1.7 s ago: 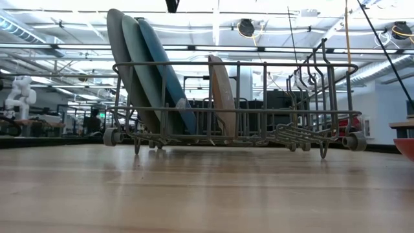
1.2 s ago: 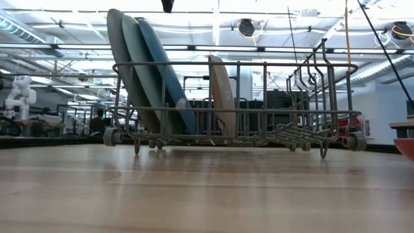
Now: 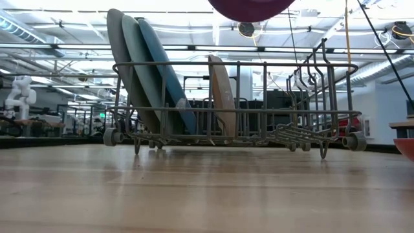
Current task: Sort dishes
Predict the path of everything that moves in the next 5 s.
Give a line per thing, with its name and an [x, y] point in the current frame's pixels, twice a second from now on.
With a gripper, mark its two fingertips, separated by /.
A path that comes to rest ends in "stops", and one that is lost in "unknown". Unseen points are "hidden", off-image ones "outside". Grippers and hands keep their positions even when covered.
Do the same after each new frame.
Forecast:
purple plate: [251, 5] [250, 6] [250, 9] [255, 6] [254, 7] [247, 12] [248, 20] [253, 35] [242, 48] [249, 62] [249, 70]
robot's left gripper: outside outside outside outside outside outside outside outside [247, 10]/[248, 9] [247, 34]/[249, 33] [251, 28]/[252, 27]

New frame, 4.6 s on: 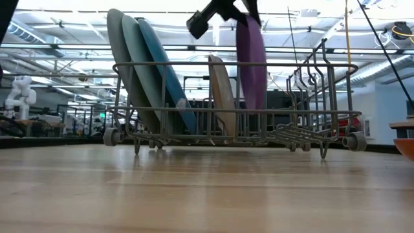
purple plate: [251, 65] [248, 72] [246, 79] [243, 85] [246, 80] [247, 79] [247, 80] [246, 82] [243, 87] [242, 93] [243, 93]
beige plate: [223, 98] [222, 98] [221, 98] [221, 98] [221, 98] [221, 98] [221, 98] [221, 98] [226, 97] [232, 95] [234, 95]
robot's left gripper: [253, 29]/[254, 28] [251, 29]/[253, 28] [251, 47]/[252, 46] [246, 52]/[250, 50] [248, 51]/[256, 45] [245, 34]/[253, 28] [242, 33]/[251, 28] [242, 33]/[251, 27] [240, 29]/[248, 24] [238, 7]/outside outside
robot's right gripper: outside outside outside outside outside outside [269, 33]/[266, 36] [245, 37]/[245, 37] [237, 45]/[237, 45] [237, 53]/[237, 53] [231, 36]/[231, 36]

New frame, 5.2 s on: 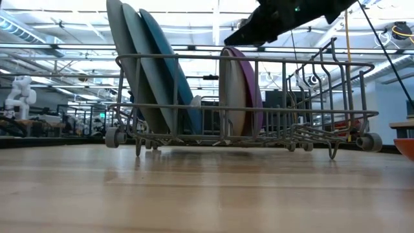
purple plate: [243, 93] [243, 93] [243, 93] [243, 93] [243, 93] [243, 93] [239, 92] [233, 86] [219, 91] [204, 99] [205, 100]
orange plate: [408, 148] [408, 148] [408, 148] [408, 148] [408, 148] [408, 148] [408, 144] [411, 115] [401, 74] [377, 9] [277, 13]
gray wire dish rack: [242, 104] [242, 104] [242, 104] [242, 104] [242, 104] [242, 104] [235, 103] [223, 97] [213, 102] stops
beige plate: [234, 95] [234, 95] [234, 95] [234, 95] [234, 95] [234, 95] [229, 94] [223, 88] [198, 95] [193, 104] [194, 104]
large blue plate: [171, 73] [171, 73] [171, 73] [171, 73] [171, 73] [171, 73] [165, 73] [152, 72] [148, 73] stops
large pale green plate: [155, 70] [155, 70] [155, 70] [155, 70] [155, 70] [155, 70] [148, 71] [136, 71] [132, 71] stops
large gray plate: [138, 67] [138, 67] [138, 67] [138, 67] [138, 67] [138, 67] [131, 67] [118, 68] stops
robot's left gripper: outside outside [197, 1]/outside outside outside outside outside outside outside outside outside
robot's right gripper: [225, 41]/[225, 41] [222, 8]/[222, 8] [285, 2]/[285, 2] outside outside outside outside outside outside outside outside

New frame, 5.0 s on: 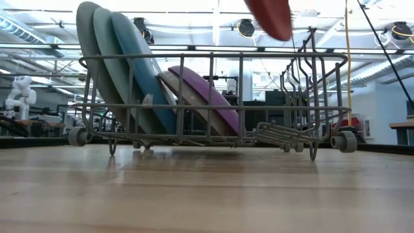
orange plate: [270, 13] [245, 14] [228, 26] [227, 24] [229, 19] [240, 15] [248, 12] [255, 12] [262, 13] [265, 13] [259, 12]
robot's left gripper: outside outside outside outside outside outside outside outside [212, 0]/outside [225, 15]/outside outside
robot's right gripper: outside outside [264, 3]/[264, 3] [268, 11]/[268, 11] [269, 9]/[269, 9] outside outside outside outside stops

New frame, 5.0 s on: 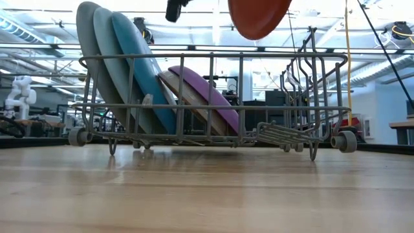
orange plate: [259, 12] [255, 12] [252, 13] [251, 10] [249, 8] [246, 6] [245, 10] [230, 21] [230, 52] [231, 76] [230, 85]
robot's left gripper: outside outside outside outside outside outside outside outside [216, 15]/[215, 17] [228, 46]/[227, 48] [227, 53]/[225, 56]
robot's right gripper: outside outside outside outside outside outside outside outside/[327, 3] outside stops

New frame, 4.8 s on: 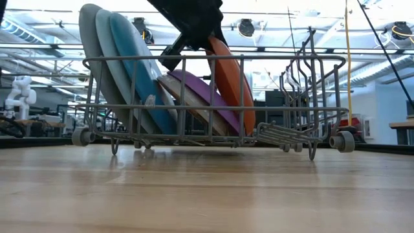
orange plate: [230, 85] [230, 85] [227, 90] [223, 93] [219, 95] [215, 98] stops
robot's left gripper: [227, 53]/[225, 55] [227, 51]/[224, 55] [219, 55]/[216, 59] [222, 46]/[210, 65] [217, 30]/[203, 51] [212, 10]/[199, 34] outside outside outside outside outside

